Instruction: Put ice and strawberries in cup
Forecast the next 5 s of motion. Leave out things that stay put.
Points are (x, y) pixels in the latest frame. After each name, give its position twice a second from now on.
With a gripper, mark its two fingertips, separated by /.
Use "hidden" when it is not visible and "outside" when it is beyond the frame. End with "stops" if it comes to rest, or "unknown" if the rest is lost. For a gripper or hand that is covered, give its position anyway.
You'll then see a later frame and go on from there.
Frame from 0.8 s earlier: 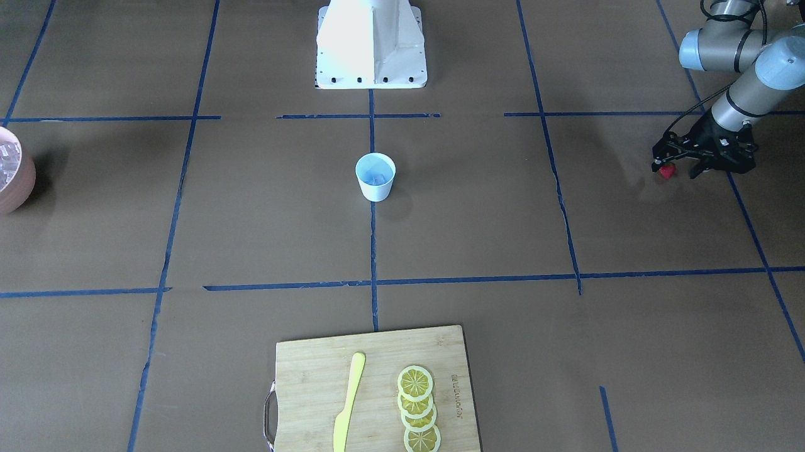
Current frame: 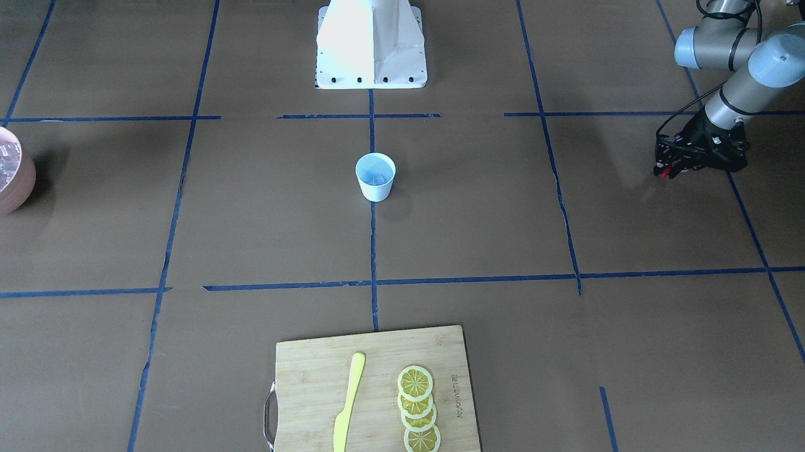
red strawberry: (664, 172) (632, 174) (600, 176) (568, 178) (494, 171) (418, 163) (375, 161) (378, 169) stops
robot's left gripper: (668, 176)/(656, 173) (658, 183)/(645, 180) (629, 187)/(615, 184) (573, 183)/(557, 182) (460, 164)/(444, 166) (382, 162)/(367, 166) (386, 163)/(371, 166) (394, 158)/(362, 165) (461, 164)/(414, 165) (622, 186)/(570, 174) (791, 170)/(736, 159)

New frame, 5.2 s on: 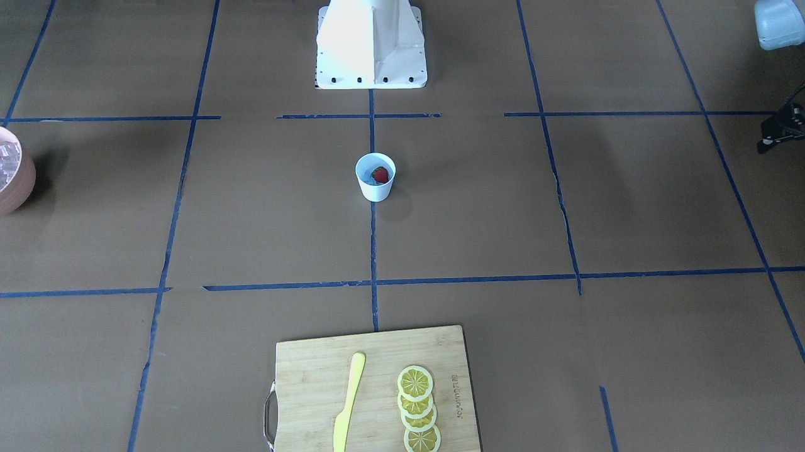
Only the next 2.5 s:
robot's left gripper: outside/(760, 150) outside/(804, 137) outside outside stops

